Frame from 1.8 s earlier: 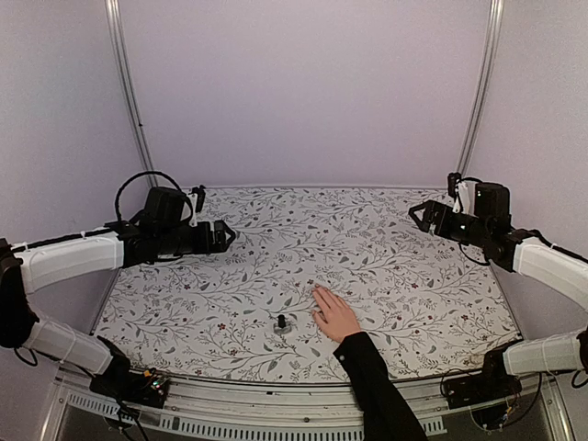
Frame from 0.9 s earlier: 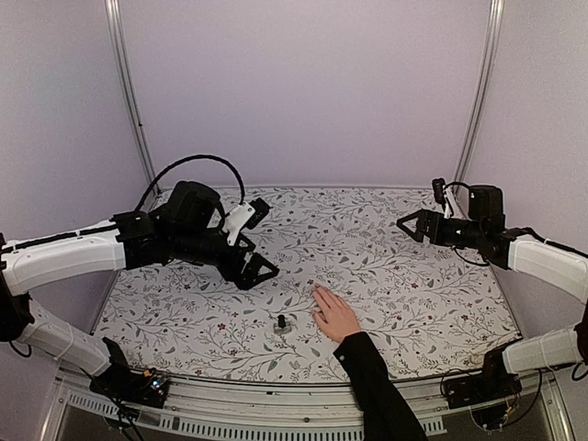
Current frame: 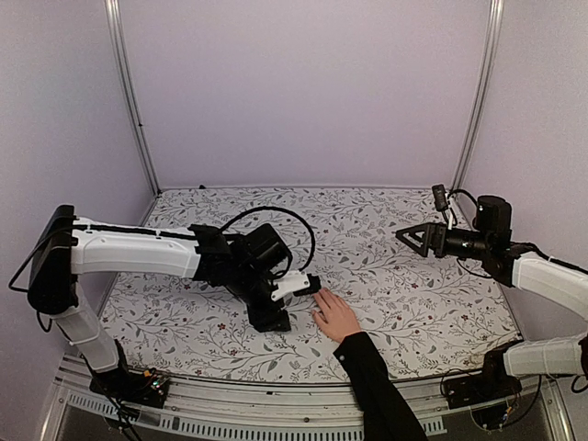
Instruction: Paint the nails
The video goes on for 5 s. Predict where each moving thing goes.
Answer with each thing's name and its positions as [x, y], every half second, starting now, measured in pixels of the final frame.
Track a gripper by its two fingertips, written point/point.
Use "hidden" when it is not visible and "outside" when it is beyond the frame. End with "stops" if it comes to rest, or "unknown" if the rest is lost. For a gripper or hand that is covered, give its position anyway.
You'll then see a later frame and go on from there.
clear nail polish bottle with black cap: [282, 325] [282, 325] [283, 322] [290, 306] [297, 295] [308, 303] [311, 305] [313, 306] [313, 305] [315, 298] [319, 294]
robot's left gripper: [282, 308]/[288, 331] [281, 317]/[285, 329] [283, 320]/[285, 324] [284, 305]/[285, 310] [286, 284]/[287, 289] [296, 291]/[296, 296] [302, 293]/[301, 298] [303, 292]/[303, 297] [304, 292]/[304, 297] [296, 270]/[296, 289] [283, 253]/[282, 284]
robot's right gripper: [398, 234]/[410, 233] [398, 235]/[410, 233] [398, 235]/[410, 233] [398, 240]/[408, 233] [376, 268]/[378, 252] [336, 322]/[326, 290] [319, 331]/[313, 307] [315, 325]/[312, 308] [313, 317]/[312, 310] [315, 312]/[314, 306] [325, 296]/[324, 288]

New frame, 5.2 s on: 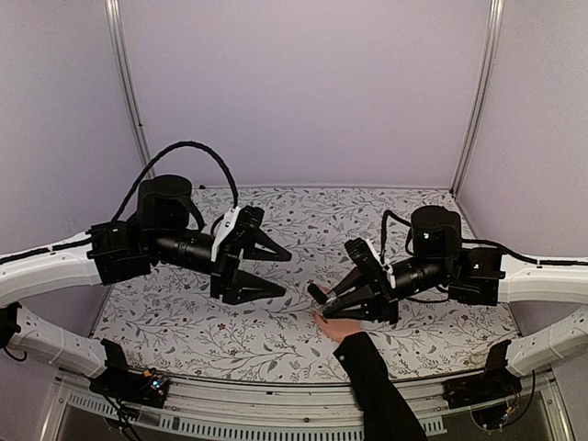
clear nail polish bottle with black cap: [321, 299] [320, 317] [321, 312] [321, 296] [323, 271] [326, 243] [327, 235] [327, 257] [325, 279] [323, 289] [322, 291]
robot's left gripper: [290, 259]/[284, 293] [314, 299]/[306, 319] [317, 313]/[314, 321] [314, 294]/[312, 301] [316, 260]/[317, 266] [321, 234]/[324, 237] [321, 225]/[325, 228] [293, 222]/[294, 243] [313, 247]/[305, 267] [329, 264]/[320, 281] [330, 277]/[326, 285]
robot's right gripper: [324, 313]/[322, 305] [324, 330]/[320, 323] [324, 333]/[319, 327] [318, 316]/[316, 309] [316, 278]/[318, 272] [321, 251]/[325, 245] [322, 245]/[326, 240] [324, 267]/[324, 260] [324, 298]/[321, 292] [323, 306]/[319, 300] [323, 307]/[318, 301]

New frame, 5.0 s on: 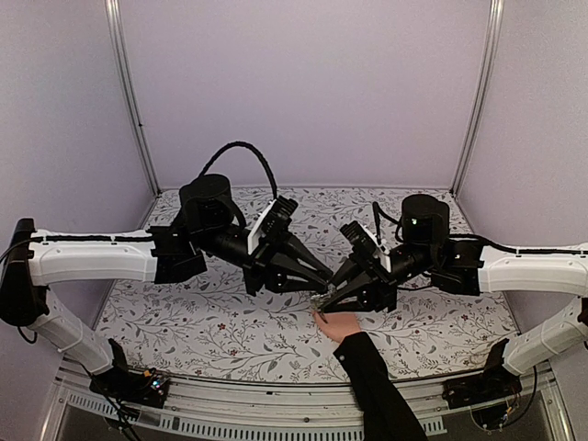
clear nail polish bottle with black cap: [322, 291] [324, 278] [327, 249] [329, 243] [330, 237] [329, 251] [327, 272] [325, 290] [323, 296] [323, 285] [324, 252]
robot's left gripper: [330, 277]/[326, 285] [333, 265]/[330, 272] [332, 237]/[332, 243] [330, 221]/[333, 225] [330, 222]/[335, 224] [321, 222]/[329, 229] [307, 239]/[304, 260] [316, 260]/[308, 280] [325, 278]/[322, 285] [328, 270]/[326, 276] [325, 232]/[327, 236]
robot's right gripper: [323, 307]/[318, 300] [323, 295]/[319, 288] [321, 265]/[321, 259] [326, 246]/[329, 242] [327, 246]/[331, 243] [324, 247]/[328, 243] [320, 277]/[321, 271] [328, 307]/[324, 301] [325, 311]/[321, 305] [323, 304]/[320, 298] [320, 266]/[321, 261]

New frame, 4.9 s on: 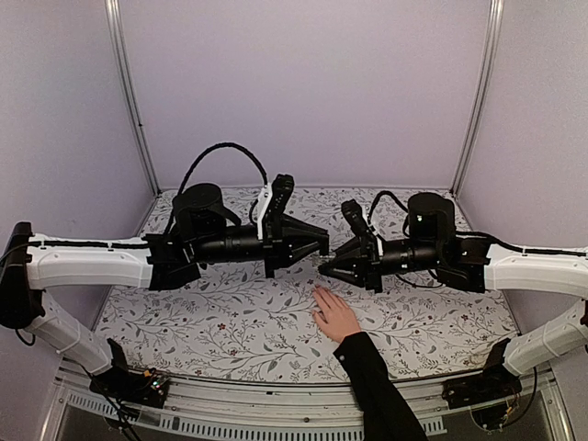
clear nail polish bottle with black cap: [323, 254] [327, 241] [327, 245] [326, 260] [325, 276] [325, 272] [328, 258] [330, 243] [330, 244] [325, 267] [326, 289]
robot's left gripper: [326, 235]/[327, 240] [326, 217]/[330, 220] [315, 215]/[326, 223] [302, 226]/[301, 250] [326, 253]/[321, 274] [331, 271]/[328, 278] [331, 251]/[331, 257] [331, 230]/[333, 235] [327, 225]/[335, 235] [322, 240]/[321, 259] [330, 265]/[324, 282]
robot's right gripper: [320, 270]/[320, 265] [326, 248]/[329, 244] [325, 244]/[329, 240] [321, 268]/[322, 263] [324, 291]/[321, 285] [325, 298]/[322, 292] [323, 278]/[323, 272] [326, 255]/[329, 250] [327, 252]/[330, 248] [325, 284]/[325, 278] [328, 307]/[325, 301]

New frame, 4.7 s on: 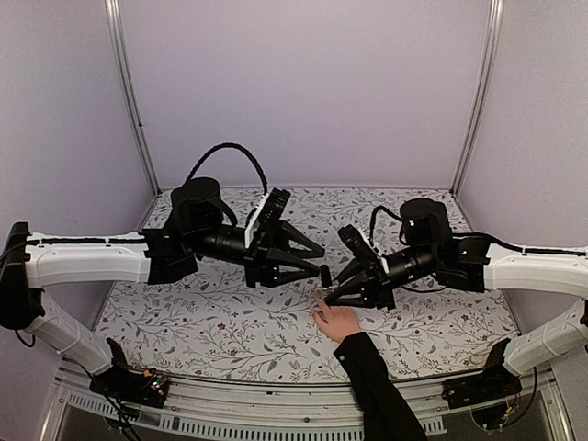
clear nail polish bottle with black cap: [325, 284] [326, 294] [327, 277] [329, 257] [332, 239] [332, 238] [329, 259] [326, 282] [324, 295] [324, 285] [325, 259]
robot's left gripper: [323, 253]/[318, 271] [331, 275]/[328, 285] [331, 269]/[329, 275] [329, 240]/[331, 245] [331, 224]/[335, 226] [330, 223]/[334, 226] [304, 216]/[316, 237] [313, 254]/[305, 281] [329, 280]/[324, 291] [329, 278]/[327, 285] [327, 243]/[328, 248]
robot's right gripper: [327, 299]/[325, 293] [329, 309]/[325, 303] [327, 300]/[325, 294] [327, 267]/[329, 262] [331, 248]/[335, 243] [331, 248]/[334, 243] [327, 266]/[328, 261] [330, 303]/[327, 297] [326, 312]/[322, 306] [326, 307]/[323, 301] [323, 271]/[324, 265]

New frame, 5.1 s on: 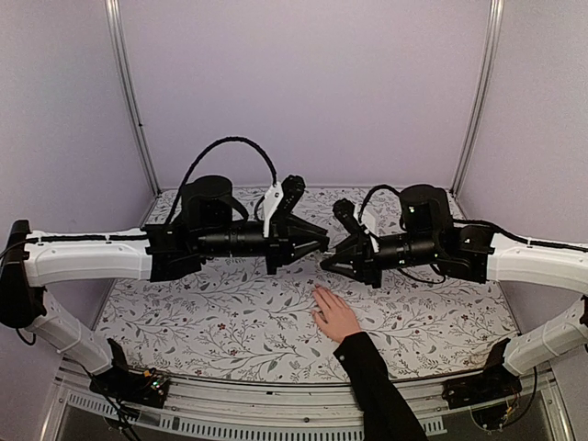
clear nail polish bottle with black cap: [325, 252] [322, 239] [321, 231] [316, 236] [315, 275] [318, 294] [319, 301] [319, 292] [321, 259] [325, 237] [325, 238]
robot's left gripper: [326, 237]/[328, 241] [321, 218]/[324, 221] [318, 215]/[322, 217] [308, 207]/[323, 217] [296, 238]/[297, 263] [307, 260]/[299, 287] [322, 286]/[316, 300] [322, 285]/[320, 291] [321, 245]/[323, 250] [323, 222]/[327, 225] [323, 220]/[328, 224]
robot's right gripper: [322, 263]/[324, 258] [319, 244]/[323, 240] [319, 241]/[323, 237] [314, 247]/[317, 243] [317, 290]/[316, 285] [325, 318]/[322, 312] [322, 316]/[319, 310] [321, 312]/[318, 306] [320, 271]/[321, 265] [323, 248]/[326, 242] [324, 247]/[327, 242]

